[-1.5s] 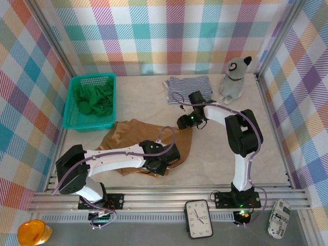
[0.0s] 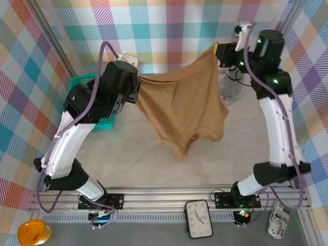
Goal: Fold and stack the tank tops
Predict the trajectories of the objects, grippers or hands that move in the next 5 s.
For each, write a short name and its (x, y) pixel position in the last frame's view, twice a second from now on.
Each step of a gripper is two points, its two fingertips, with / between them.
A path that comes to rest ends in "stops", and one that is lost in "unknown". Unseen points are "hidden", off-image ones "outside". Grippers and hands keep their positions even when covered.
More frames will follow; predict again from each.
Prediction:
brown tank top: (184, 101) (174, 113) (163, 124) (163, 131) (169, 135) (173, 138) (175, 138) (177, 135) stops
robot's left gripper: (127, 79)/(128, 79) (101, 55)/(101, 55) (139, 138)/(139, 138) (161, 174)/(162, 174) (188, 184)/(189, 184) (179, 169)/(187, 175) (136, 147)/(145, 148) (143, 155)/(151, 155) (142, 149)/(150, 147) (147, 151)/(154, 149) (149, 152)/(152, 151)
robot's right gripper: (216, 46)/(217, 46) (192, 44)/(193, 44) (204, 108)/(205, 108) (214, 130)/(214, 130) (219, 121)/(220, 122) (216, 118)/(224, 120) (196, 136)/(205, 139) (200, 123)/(209, 126) (197, 124)/(207, 123) (200, 168)/(204, 157) (203, 179)/(203, 172)

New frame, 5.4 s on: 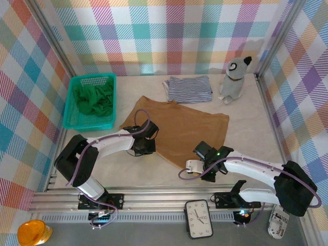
robot's left gripper: (149, 151)/(149, 151) (152, 137)/(152, 137) (158, 132)/(158, 132) (149, 132)/(155, 132) (125, 142)/(131, 142) (124, 130)/(129, 131) (129, 121)/(132, 122) (127, 121)/(134, 123) (135, 123)/(141, 124) (130, 134)/(135, 135) (134, 124)/(141, 124)
robot's right gripper: (202, 175)/(202, 174) (206, 164)/(206, 164) (210, 155)/(210, 155) (214, 152)/(217, 148) (214, 151)/(219, 146) (214, 151)/(219, 146) (214, 151)/(219, 146) (206, 141)/(215, 136) (186, 145)/(194, 142) (188, 154)/(195, 149) (197, 133)/(207, 129)

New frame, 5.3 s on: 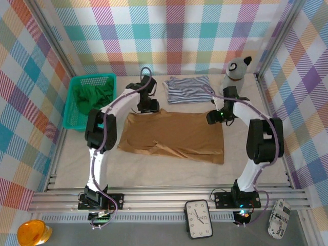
robot's left gripper: (149, 112)/(156, 111) (158, 110)/(164, 109) (163, 110)/(164, 110) (162, 110)/(162, 110) (163, 122)/(163, 122) (160, 130)/(162, 130) (135, 112)/(141, 113) (135, 113)/(136, 113) (132, 127)/(133, 127) (136, 121)/(140, 122) (195, 138)/(201, 142)
robot's right gripper: (209, 121)/(219, 119) (210, 114)/(219, 112) (212, 112)/(213, 112) (215, 108)/(216, 108) (217, 123)/(218, 123) (218, 134)/(223, 134) (210, 124)/(217, 122) (213, 128)/(219, 126) (214, 132)/(220, 130) (216, 131)/(227, 131) (219, 126)/(228, 128)

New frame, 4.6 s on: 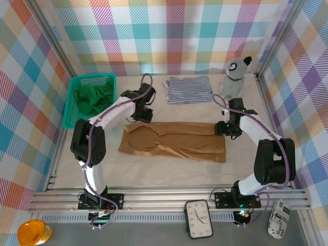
brown tank top: (173, 141) (173, 141) (173, 141) (172, 141) (172, 141) (169, 141) (163, 141) (157, 141) stops
robot's left gripper: (142, 119)/(148, 120) (204, 144)/(210, 148) (225, 156)/(231, 161) (221, 157)/(222, 159) (225, 158)/(225, 158) (191, 148)/(191, 148) (161, 151)/(161, 151) (155, 148)/(155, 148) (142, 150)/(148, 151) (165, 150)/(173, 153) (172, 163)/(178, 167)
robot's right gripper: (218, 133)/(229, 133) (218, 127)/(226, 128) (216, 126)/(222, 127) (219, 128)/(220, 128) (222, 125)/(223, 125) (199, 126)/(199, 126) (175, 128)/(175, 128) (168, 126)/(169, 126) (160, 122)/(164, 124) (183, 129)/(191, 129) (184, 138)/(190, 138)

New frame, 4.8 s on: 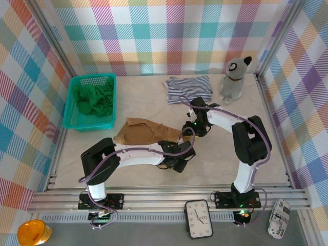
brown tank top: (154, 142) (161, 143) (168, 144) (175, 145) (166, 146) (162, 147) (158, 146) (159, 148) (160, 149) stops
robot's left gripper: (173, 161)/(181, 165) (174, 165)/(175, 165) (204, 162)/(204, 162) (183, 147)/(183, 147) (161, 154)/(161, 154) (144, 154)/(146, 154) (133, 152)/(139, 152) (133, 144)/(138, 145) (136, 141)/(145, 141) (136, 157)/(145, 155) (147, 152)/(148, 152)
robot's right gripper: (184, 136)/(192, 136) (188, 137)/(188, 137) (213, 134)/(213, 134) (193, 121)/(193, 121) (165, 123)/(165, 123) (151, 123)/(156, 125) (160, 126)/(167, 127) (171, 146)/(176, 146) (175, 143)/(186, 142) (170, 143)/(181, 142) (170, 143)/(179, 142)

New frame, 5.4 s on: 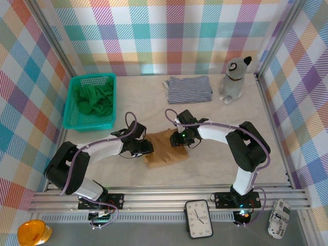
brown tank top: (164, 148) (166, 147) (172, 133) (180, 112) (188, 90) (189, 88) (188, 91) stops
green tank top: (94, 99) (94, 99) (94, 99) (94, 99) (94, 99) (94, 99) (94, 99) (95, 99) (96, 99) (96, 97) (120, 110)
robot's left gripper: (147, 152)/(151, 151) (154, 149)/(157, 148) (157, 141)/(157, 141) (166, 107)/(166, 107) (175, 88)/(175, 87) (163, 91)/(171, 90) (131, 93)/(145, 94) (81, 114)/(96, 110) (95, 105)/(101, 103) (94, 88)/(95, 88) (112, 69)/(113, 69)
robot's right gripper: (172, 144)/(178, 143) (172, 146)/(175, 146) (182, 139)/(183, 139) (188, 101)/(189, 101) (201, 85)/(202, 85) (203, 78)/(215, 79) (199, 92)/(214, 93) (173, 116)/(187, 114) (167, 118)/(181, 116) (168, 115)/(182, 113) (172, 109)/(186, 105)

